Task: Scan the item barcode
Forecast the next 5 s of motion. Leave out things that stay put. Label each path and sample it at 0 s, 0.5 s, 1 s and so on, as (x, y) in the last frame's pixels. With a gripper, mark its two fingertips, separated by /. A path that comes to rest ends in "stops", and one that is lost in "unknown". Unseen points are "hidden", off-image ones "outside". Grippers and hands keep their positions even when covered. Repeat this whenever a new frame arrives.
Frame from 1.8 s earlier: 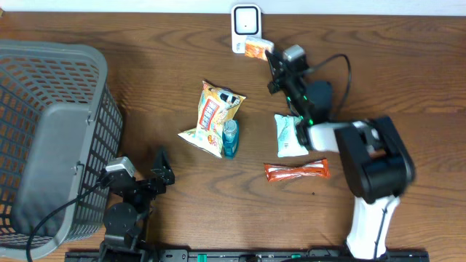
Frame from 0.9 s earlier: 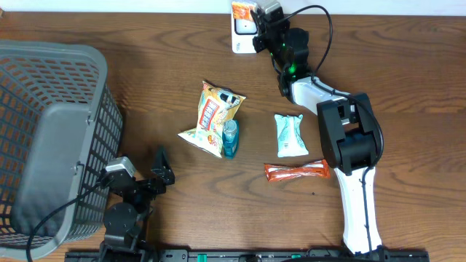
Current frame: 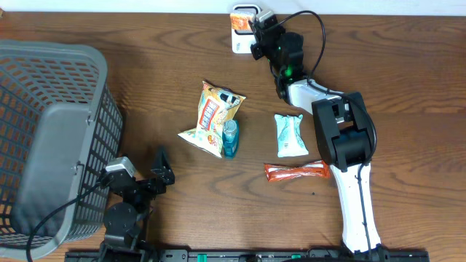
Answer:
small orange packet: (242, 22) (246, 14) (247, 12) (250, 14) hidden hidden hidden hidden hidden hidden hidden
robot's right gripper: (251, 19)/(251, 19) (255, 11)/(255, 11) (253, 10)/(253, 10) (323, 1)/(323, 1) outside outside (460, 75)/outside (354, 68)/(390, 87) (279, 97)/(315, 102) (282, 116)/(316, 120) (294, 109)/(326, 117)

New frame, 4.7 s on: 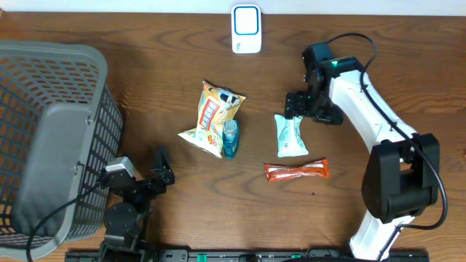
light blue wipes packet: (291, 135) (291, 135) (290, 136) (288, 140) (295, 147) (301, 145) (308, 149) (313, 152) (310, 141) (289, 90) (263, 19)
robot's right gripper: (289, 117)/(323, 122) (290, 104)/(319, 110) (287, 119)/(305, 123) (286, 127)/(286, 127) (293, 130)/(293, 130) (298, 126)/(298, 126) (308, 124)/(308, 124) (310, 129)/(310, 129) (309, 124)/(309, 124) (286, 73)/(286, 73) outside

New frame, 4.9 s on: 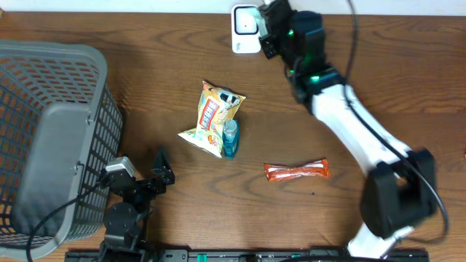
light blue wipes packet: (264, 20) (262, 14) (252, 12) (307, 13) hidden (454, 112) stops
robot's right gripper: (265, 11)/(265, 11) outside outside outside (431, 35)/(431, 35) (453, 70)/outside (426, 67)/(465, 72) (364, 78)/(400, 81) (277, 102)/(308, 103) (295, 117)/(335, 124) (295, 156)/(320, 180)

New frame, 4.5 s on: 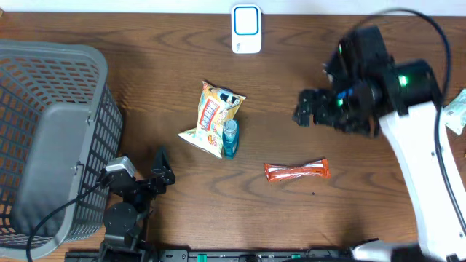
red snack bar: (296, 170) (296, 170) (296, 170) (296, 170) (301, 177) (307, 179) (299, 157) (291, 151) (287, 151) stops
robot's right gripper: (295, 117)/(335, 124) (295, 156)/(320, 180) (303, 165)/(325, 193) (303, 168)/(326, 197) (308, 171)/(323, 195) (323, 176)/(323, 176) (293, 135)/(293, 135) (285, 127)/(285, 127) (278, 131)/(294, 129) (278, 140)/(288, 137) (272, 146)/(282, 142)

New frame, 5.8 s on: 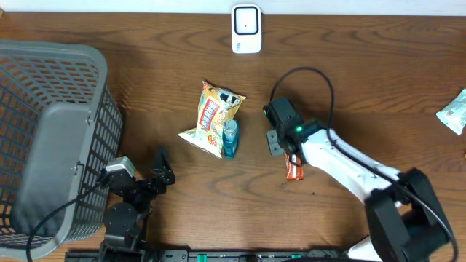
red snack bar: (291, 149) (293, 148) (294, 145) (297, 150) (303, 154) (307, 165) (307, 170) (307, 170) (307, 171) (307, 168) (303, 157)
robot's right gripper: (276, 142)/(290, 139) (283, 144)/(297, 142) (291, 144)/(294, 144) (292, 152)/(292, 152) (307, 143)/(307, 143) (310, 157)/(312, 159) (305, 154)/(325, 174) (315, 163)/(315, 163) (310, 164)/(310, 164) (315, 162)/(315, 162) (313, 147)/(313, 147)

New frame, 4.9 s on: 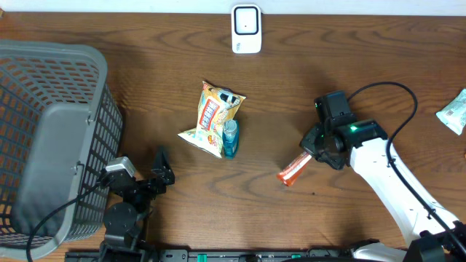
red snack bar: (304, 160) (297, 140) (283, 101) (267, 38) (254, 9) (247, 7) (284, 27) (403, 58) (433, 106) stops
robot's right gripper: (312, 149)/(312, 149) (307, 131)/(307, 131) (295, 81)/(295, 81) (279, 29)/(279, 29) outside outside outside (400, 31)/(400, 31) (440, 90)/(459, 93) (443, 35)/outside (396, 12)/(441, 16)

